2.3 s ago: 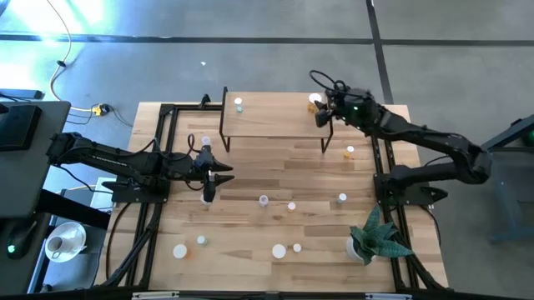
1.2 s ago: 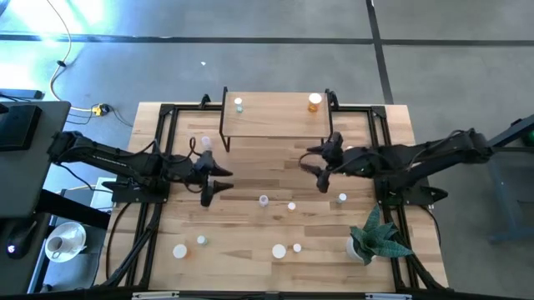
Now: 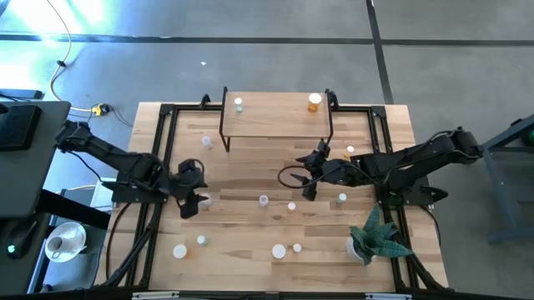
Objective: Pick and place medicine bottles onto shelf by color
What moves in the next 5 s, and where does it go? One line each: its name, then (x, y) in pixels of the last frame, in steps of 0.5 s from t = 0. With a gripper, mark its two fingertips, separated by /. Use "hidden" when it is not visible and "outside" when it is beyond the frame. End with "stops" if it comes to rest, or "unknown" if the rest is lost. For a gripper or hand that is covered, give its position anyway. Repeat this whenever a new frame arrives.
white medicine bottle: (206, 199) (206, 199) (206, 199) (206, 199) hidden hidden (234, 175) (238, 136) hidden hidden hidden
robot's left gripper: (207, 187)/(208, 198) (205, 193)/(206, 203) (205, 192)/(207, 202) (205, 193)/(207, 202) (205, 194)/(207, 203) (206, 196)/(207, 202) (224, 187)/(225, 194) (239, 127)/(242, 135) (240, 95)/(244, 101) (253, 99)/(257, 105) (255, 103)/(259, 108)

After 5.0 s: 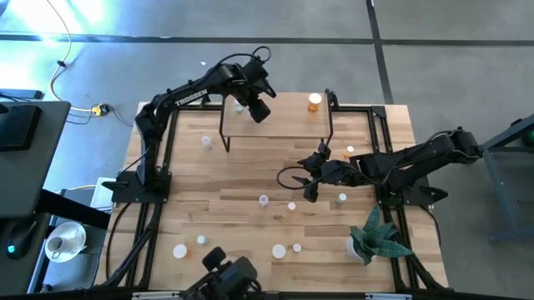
robot's left gripper: (255, 103)/(259, 108) (256, 103)/(260, 108) (256, 101)/(262, 109) (259, 92)/(266, 101) (253, 91)/(260, 101) (256, 117)/(260, 129) (255, 137)/(258, 149) (249, 153)/(252, 165) (247, 173)/(250, 184) stops
robot's right gripper: (293, 176)/(297, 163) (293, 176)/(297, 163) (293, 176)/(298, 163) (293, 176)/(298, 163) (294, 177)/(299, 164) (295, 178)/(299, 165) (302, 176)/(306, 163) (305, 174)/(310, 161) (305, 179)/(309, 166) (300, 202)/(300, 188) (293, 210)/(292, 196)

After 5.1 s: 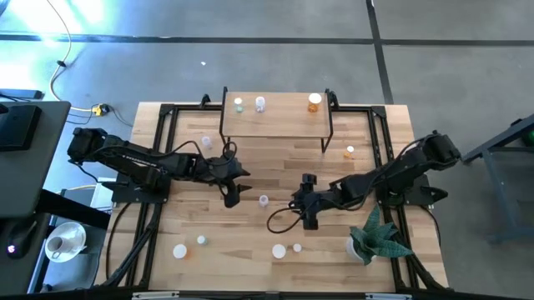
small orange medicine bottle: (291, 208) (291, 208) (291, 208) hidden hidden (271, 178) (272, 146) (281, 104) (290, 97) (288, 103) (288, 104)
robot's right gripper: (292, 211)/(292, 197) (290, 214)/(290, 200) (290, 213)/(291, 202) (290, 211)/(291, 203) (289, 211)/(290, 204) (278, 196)/(278, 189) (270, 154)/(270, 147) (278, 107)/(280, 101) (291, 100)/(295, 95) (283, 100)/(287, 96) (285, 102)/(289, 97)

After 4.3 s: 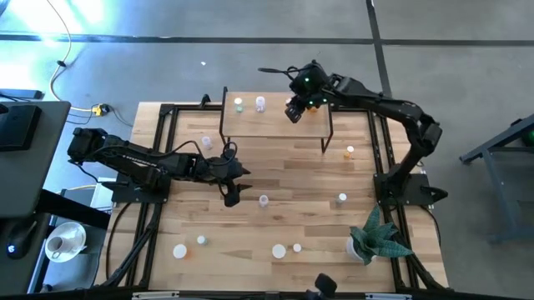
robot's left gripper: (250, 174)/(252, 186) (250, 174)/(252, 186) (250, 174)/(252, 186) (250, 174)/(252, 186) (250, 174)/(252, 186) (250, 174)/(252, 186) (250, 174)/(252, 186) (250, 174)/(251, 186) (248, 175)/(250, 187) (243, 191)/(244, 203) (244, 197)/(243, 209)
robot's right gripper: (287, 106)/(290, 102) (285, 95)/(289, 91) (285, 104)/(288, 100) (286, 106)/(289, 102) (286, 106)/(289, 102) (286, 106)/(290, 102) (286, 107)/(291, 100) (286, 101)/(292, 94) (296, 126)/(300, 118) (302, 159)/(304, 150) (295, 178)/(296, 168)

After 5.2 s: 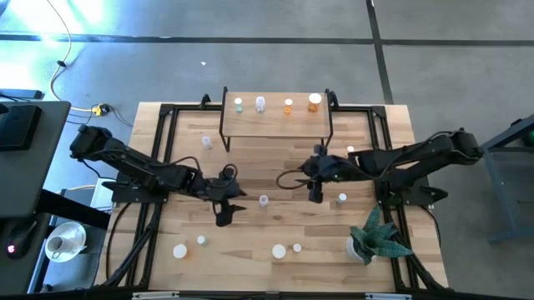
white medicine bottle: (264, 201) (264, 201) (264, 201) (264, 201) (262, 198) (264, 194) (257, 149) (254, 115) (257, 116) stops
robot's left gripper: (246, 196)/(246, 208) (255, 193)/(256, 205) (263, 195)/(264, 207) (264, 193)/(266, 205) (265, 195)/(266, 203) (269, 190)/(270, 198) (262, 142)/(265, 149) (256, 111)/(260, 117) stops

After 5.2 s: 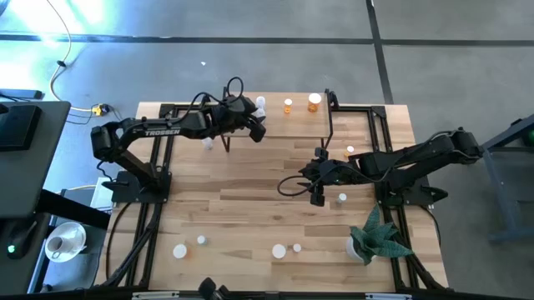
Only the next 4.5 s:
robot's left gripper: (257, 109)/(265, 117) (253, 108)/(260, 116) (252, 136)/(257, 145) (254, 167)/(258, 176) (256, 181)/(258, 191) stops
robot's right gripper: (297, 183)/(299, 173) (298, 183)/(299, 173) (298, 183)/(300, 173) (311, 160)/(316, 151) (349, 130)/(357, 127) (355, 139)/(363, 136) (348, 152)/(356, 149) stops

